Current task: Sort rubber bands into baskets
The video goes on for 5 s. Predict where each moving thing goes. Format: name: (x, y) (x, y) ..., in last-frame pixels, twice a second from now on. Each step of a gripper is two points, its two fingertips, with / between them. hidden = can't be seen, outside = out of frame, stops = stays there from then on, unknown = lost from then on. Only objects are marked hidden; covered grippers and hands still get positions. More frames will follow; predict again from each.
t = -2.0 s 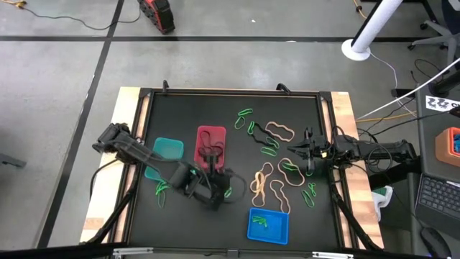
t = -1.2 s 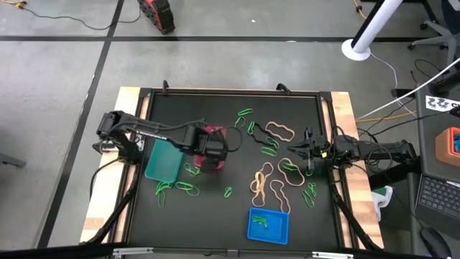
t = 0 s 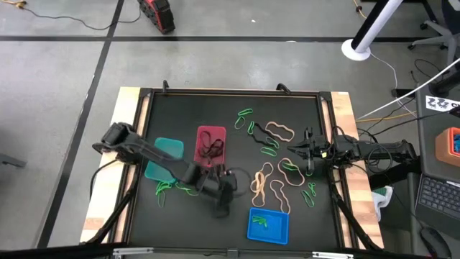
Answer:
left gripper: (219, 168)/(230, 170) (224, 184)/(233, 189) (224, 189)/(232, 193) (224, 190)/(231, 194) (225, 191)/(231, 194) (226, 191)/(230, 194) (236, 191)/(238, 194) (261, 213)/(263, 215) (265, 222)/(266, 225) (268, 217)/(266, 227) (246, 202)/(243, 211)

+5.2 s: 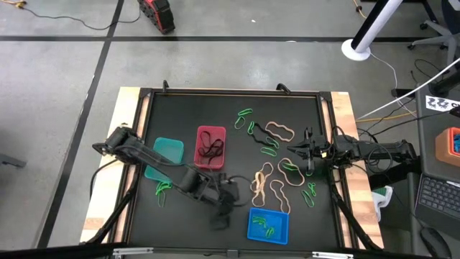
left gripper: (237, 196)/(234, 205) (201, 188)/(195, 195) (186, 184)/(179, 190) (182, 182)/(176, 188) (182, 182)/(177, 187) (180, 183)/(178, 186) (181, 184)/(179, 186) (194, 189)/(192, 191) (224, 201)/(222, 203) (244, 210)/(244, 212) (252, 214)/(251, 216)

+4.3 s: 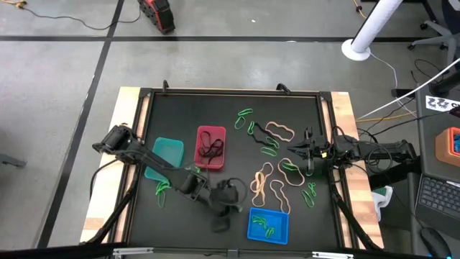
left gripper: (241, 208)/(241, 210) (249, 212)/(248, 214) (256, 216)/(256, 218) (262, 218)/(261, 223) (259, 214)/(256, 223) (255, 212)/(252, 221) (236, 198)/(232, 207) (213, 181)/(208, 190) (199, 171)/(194, 179) stops

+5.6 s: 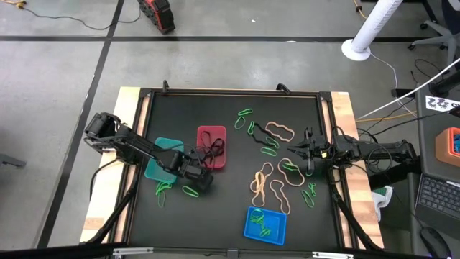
green rubber band: hidden hidden hidden hidden hidden hidden (244, 204) (252, 216) (257, 228) (257, 232) (257, 232)
left gripper: (200, 168)/(195, 176) (199, 169)/(195, 175) (198, 170)/(196, 173) (198, 170)/(196, 173) (199, 167)/(198, 169) (220, 183)/(219, 185) (240, 199)/(239, 201) (252, 214)/(251, 216) (258, 220)/(256, 224) (252, 211)/(249, 220) (221, 195)/(217, 203)

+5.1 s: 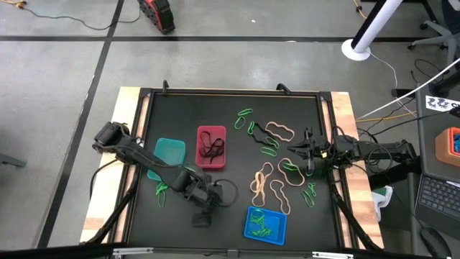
green rubber band: hidden hidden hidden hidden hidden hidden hidden hidden (251, 205) (259, 222) (255, 223)
left gripper: (215, 191)/(211, 200) (196, 188)/(189, 195) (193, 188)/(186, 194) (192, 188)/(187, 194) (191, 189)/(187, 193) (190, 189)/(188, 191) (201, 193)/(200, 195) (234, 205)/(234, 207) (253, 201)/(252, 204) (262, 217)/(262, 219) (262, 213)/(259, 221)

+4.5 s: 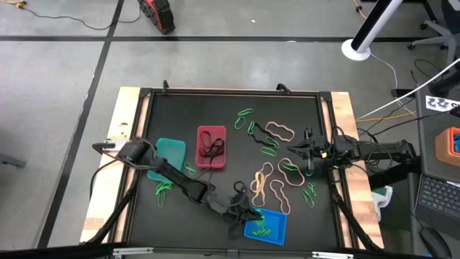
left gripper: (262, 217)/(262, 219) (262, 213)/(259, 221) (245, 197)/(242, 205) (201, 171)/(196, 179) (191, 167)/(187, 175) (191, 166)/(187, 173) (191, 166)/(187, 173) (190, 168)/(188, 171) (190, 168)/(189, 170) (201, 172)/(199, 174) (228, 184)/(227, 186)

